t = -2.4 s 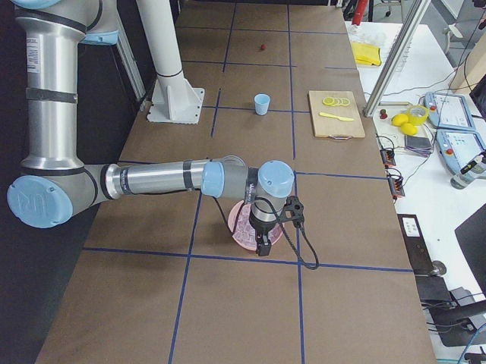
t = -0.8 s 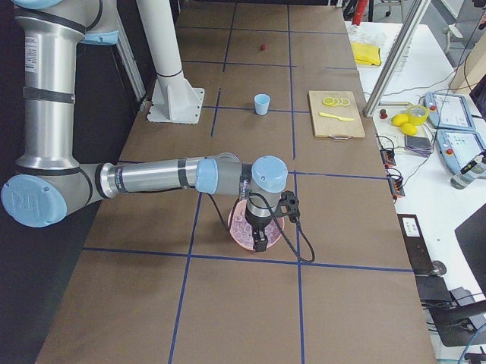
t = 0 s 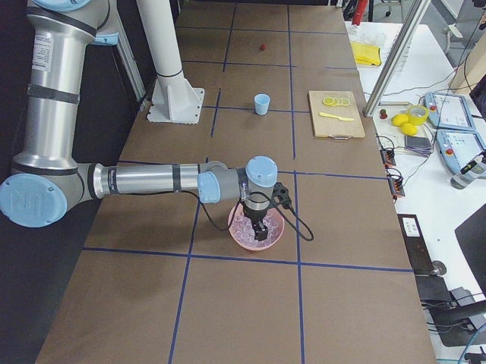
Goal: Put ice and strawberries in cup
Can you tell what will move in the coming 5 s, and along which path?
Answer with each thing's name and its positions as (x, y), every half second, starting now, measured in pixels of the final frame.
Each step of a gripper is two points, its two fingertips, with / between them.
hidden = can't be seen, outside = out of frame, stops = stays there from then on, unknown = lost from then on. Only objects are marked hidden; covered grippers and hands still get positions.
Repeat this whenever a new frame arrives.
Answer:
clear ice cube: hidden hidden hidden hidden hidden hidden (262, 237) (263, 235) (263, 233) (262, 224) (260, 187)
robot's right gripper: (248, 216)/(258, 237) (247, 218)/(256, 238) (249, 217)/(258, 237) (248, 218)/(257, 237) (249, 220)/(256, 238) (250, 222)/(257, 240) (251, 225)/(256, 238) (252, 229)/(255, 235) (255, 224)/(257, 229) (253, 216)/(255, 221) (254, 192)/(256, 198)

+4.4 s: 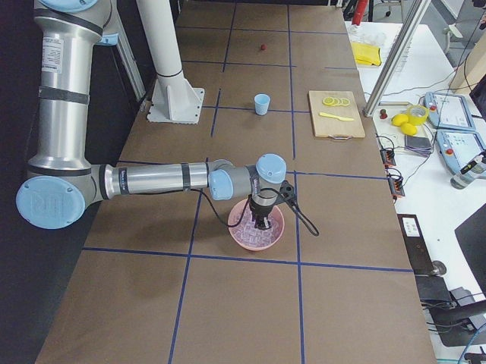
clear ice cube: (263, 228) (260, 191) (258, 154) (257, 124) (258, 99) (258, 96) (258, 97) hidden hidden hidden hidden
robot's right gripper: (253, 217)/(255, 222) (254, 196)/(256, 201) (255, 150)/(255, 155) (253, 106)/(252, 110) (258, 93)/(257, 97) (261, 92)/(260, 95) (261, 91)/(259, 97) (262, 90)/(258, 98) (262, 91)/(258, 98) (262, 91)/(258, 99) (257, 113)/(254, 124)

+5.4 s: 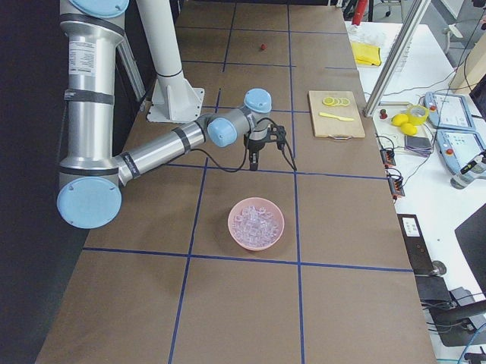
clear ice cube: (256, 228) (256, 228) (256, 228) (256, 228) (256, 228) (255, 222) (253, 203) (251, 180) (254, 145) (258, 107) (260, 99)
robot's right gripper: (253, 155)/(253, 168) (251, 189)/(252, 209) (251, 203)/(251, 223) (255, 210)/(255, 229) (254, 209)/(253, 227) (253, 212)/(253, 223) (251, 209)/(251, 214) (252, 170)/(252, 175) (254, 120)/(253, 124) (261, 98)/(259, 102) (264, 94)/(262, 97)

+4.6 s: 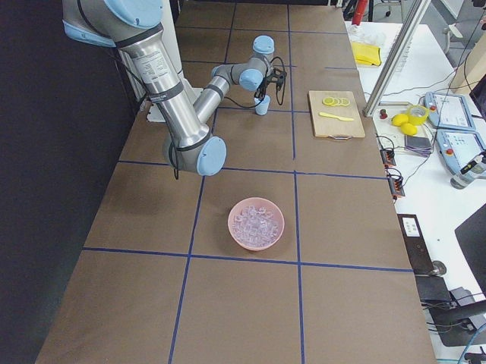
robot's right gripper: (262, 97)/(260, 100) (264, 94)/(262, 98) (264, 94)/(261, 99) (264, 92)/(260, 100) (266, 95)/(260, 106) (260, 126)/(256, 143) (258, 171)/(259, 191) (261, 201)/(261, 222) (267, 210)/(264, 230) stops

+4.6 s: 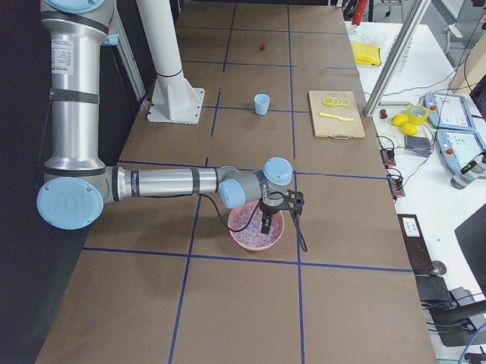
clear ice cube: (264, 231) (264, 231) (263, 230) (262, 213) (260, 179) (258, 145) (257, 119) (258, 105) (258, 94) (258, 96) hidden
robot's right gripper: (268, 211)/(265, 230) (265, 214)/(262, 232) (264, 217)/(262, 230) (263, 220)/(262, 226) (260, 204)/(260, 210) (263, 152)/(261, 157) (261, 108)/(258, 112) (264, 94)/(261, 97) stops

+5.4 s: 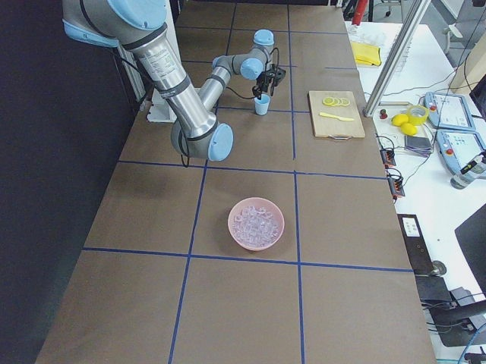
red strawberry: hidden hidden hidden hidden (263, 47) (263, 47) (263, 47) (262, 49) (262, 54) (261, 59) (260, 70)
robot's left gripper: outside (258, 0)/(255, 5) (264, 23)/(260, 30) (270, 37)/(267, 44) (271, 42)/(269, 50) (267, 42)/(266, 49) (265, 44)/(263, 50) (264, 47)/(263, 51) (264, 47)/(263, 49) (264, 51)/(264, 52) (256, 73)/(257, 75)
robot's right gripper: (266, 94)/(260, 102) (262, 109)/(254, 123) (260, 138)/(255, 155) (256, 157)/(252, 176) (254, 159)/(251, 179) (254, 158)/(251, 178) (254, 159)/(251, 179) (253, 159)/(250, 179) (254, 159)/(251, 179) (254, 160)/(251, 181) (252, 162)/(249, 183)

